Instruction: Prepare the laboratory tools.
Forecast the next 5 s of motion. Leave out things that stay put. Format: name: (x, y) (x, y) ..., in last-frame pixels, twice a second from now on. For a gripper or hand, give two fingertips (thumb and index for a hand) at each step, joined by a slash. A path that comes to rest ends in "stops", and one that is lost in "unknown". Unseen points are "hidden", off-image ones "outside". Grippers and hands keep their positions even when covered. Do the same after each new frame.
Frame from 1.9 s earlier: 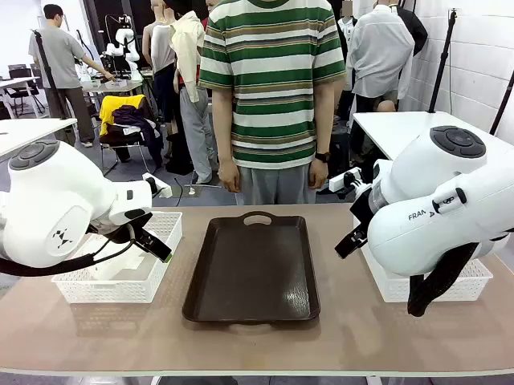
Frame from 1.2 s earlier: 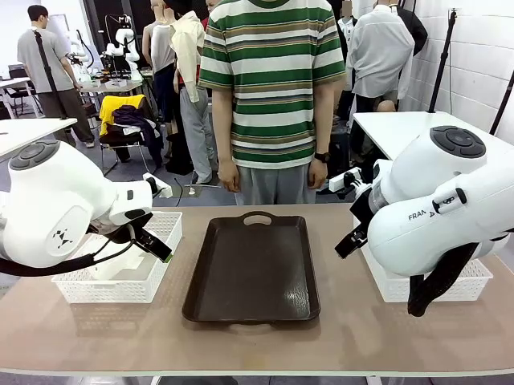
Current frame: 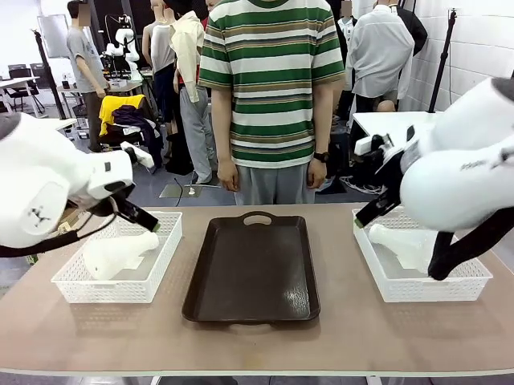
hand on the left: (237, 188)/(231, 191) (237, 188)/(231, 191) (237, 188)/(231, 191) (237, 188)/(231, 191) (237, 188)/(231, 191) (237, 188)/(231, 191) (235, 188)/(229, 191) (222, 187)/(217, 191) (205, 189)/(200, 193) (208, 190)/(204, 193) (221, 190)/(216, 193)
hand on the right: (309, 184)/(313, 188) (308, 184)/(312, 188) (308, 184)/(312, 188) (308, 184)/(312, 188) (308, 184)/(312, 188) (309, 181)/(314, 187) (331, 144)/(343, 145) (344, 160)/(366, 169) (338, 166)/(361, 176) (339, 167)/(362, 176) (345, 168)/(367, 177)
robot's left gripper: (158, 233)/(131, 219) (139, 210)/(120, 201) (100, 217)/(87, 209) (95, 213)/(83, 208) stops
robot's right gripper: (386, 208)/(358, 226) (414, 177)/(389, 188) (460, 169)/(437, 175) (463, 172)/(441, 178) stops

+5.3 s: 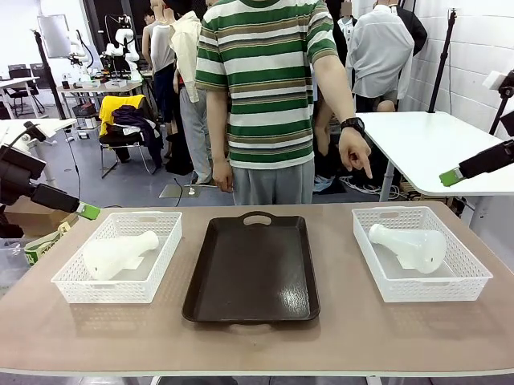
hand on the right: (349, 168)/(371, 178) (349, 167)/(370, 176) (349, 168)/(369, 177) (330, 175)/(341, 182) (310, 182)/(313, 186) (311, 187)/(314, 191) stops
robot's right gripper: (468, 172)/(445, 180) (436, 174)/(417, 191) (412, 190)/(397, 210) (403, 206)/(389, 226) (401, 218)/(388, 236) (393, 226)/(381, 243) (389, 225)/(376, 241) (389, 231)/(376, 246) (386, 235)/(377, 246) stops

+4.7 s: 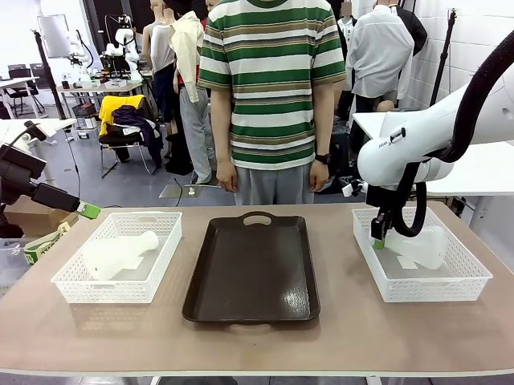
translucent white conical flask: (414, 245) (414, 245) (414, 245) (414, 245) (414, 245) (414, 245) (414, 245) (414, 245) (423, 233) (421, 204) (366, 180)
hand on the left: (236, 188)/(230, 192) (235, 188)/(230, 192) (235, 188)/(230, 191) (236, 180)/(231, 184) (235, 165)/(227, 170) (226, 171)/(219, 187) (218, 176)/(214, 192) (218, 176)/(214, 193) (224, 175)/(216, 191) (226, 174)/(217, 190) (229, 162)/(220, 173)
hand on the right: (311, 188)/(314, 192) (310, 188)/(313, 192) (309, 187)/(313, 191) (310, 186)/(313, 190) (309, 185)/(312, 189) (304, 182)/(306, 187) (293, 181)/(297, 186) (296, 182)/(300, 187) (304, 184)/(307, 189) (309, 184)/(312, 189) (311, 183)/(314, 188)
robot's right gripper: (387, 238)/(379, 246) (387, 238)/(379, 246) (386, 238)/(379, 246) (386, 238)/(379, 246) (386, 238)/(379, 246) (386, 238)/(379, 246) (386, 238)/(379, 246) (386, 238)/(379, 246) (392, 234)/(384, 242) (398, 194)/(387, 201) (342, 170)/(334, 181)

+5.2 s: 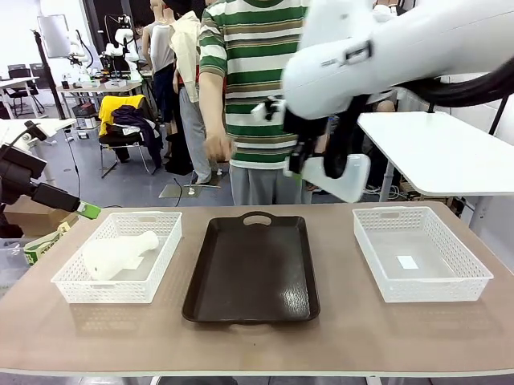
translucent white conical flask: (332, 176) (278, 191) (275, 188) stops
hand on the left: (231, 154)/(222, 162) (229, 92)/(219, 81) (224, 100)/(214, 86) (223, 103)/(213, 87) (223, 107)/(213, 91) (226, 105)/(217, 90) (230, 128)/(219, 123) (235, 158)/(220, 165) (233, 158)/(218, 163) (233, 152)/(223, 158) (234, 145)/(231, 154)
hand on the right: (311, 183)/(314, 188) (308, 182)/(312, 186) (300, 180)/(303, 184) (291, 180)/(295, 184) (292, 179)/(296, 184) (299, 180)/(303, 186) (303, 182)/(307, 187) (307, 183)/(310, 188) (308, 183)/(311, 188) (309, 183)/(312, 188) (303, 183)/(306, 188)
robot's right gripper: (305, 167)/(298, 179) (253, 190)/(246, 200) stops

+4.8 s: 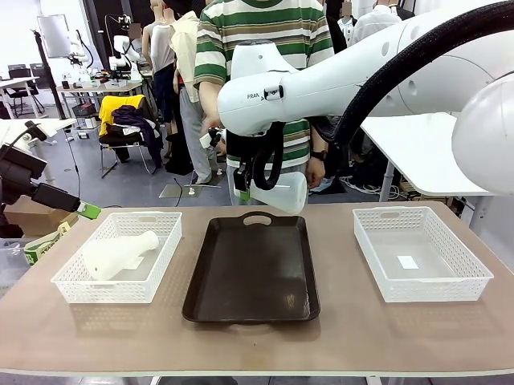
translucent white conical flask: (274, 192) (274, 192) (274, 192) (274, 192) (262, 185) (250, 179) (245, 180) (247, 189) (249, 201) (248, 212) (248, 223)
hand on the left: (233, 152)/(225, 158) (237, 136)/(239, 148) (237, 133)/(242, 144) (234, 135)/(237, 147) (233, 155)/(232, 164) (231, 176)/(228, 182) (231, 185)/(226, 189) stops
hand on the right: (308, 183)/(311, 188) (296, 183)/(299, 188) (292, 181)/(295, 186) (296, 181)/(299, 186) (301, 183)/(304, 187) (306, 184)/(309, 189) stops
robot's right gripper: (253, 188)/(245, 198) (253, 188)/(245, 198) (253, 188)/(245, 198) (253, 188)/(245, 198) (232, 176)/(226, 185) (218, 155)/(216, 164) (222, 157)/(222, 166) (226, 166)/(227, 175) (237, 172)/(237, 181) (239, 189)/(239, 197) (235, 198)/(235, 206)

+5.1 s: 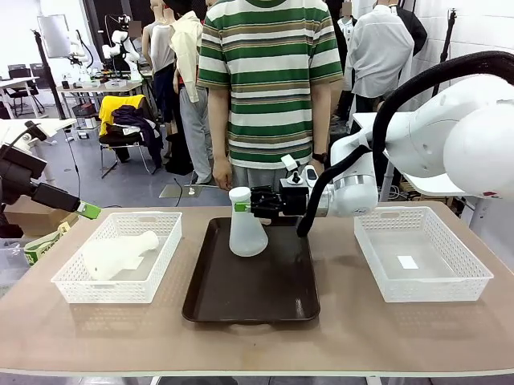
robot's right gripper: (235, 198)/(235, 206) (235, 198)/(235, 206) (237, 197)/(237, 208) (239, 195)/(241, 209) (240, 197)/(242, 210) (240, 197)/(242, 210) (240, 197)/(242, 210) (254, 199)/(257, 214) (294, 175)/(293, 191) (365, 152)/(356, 170) (393, 167)/(380, 183)

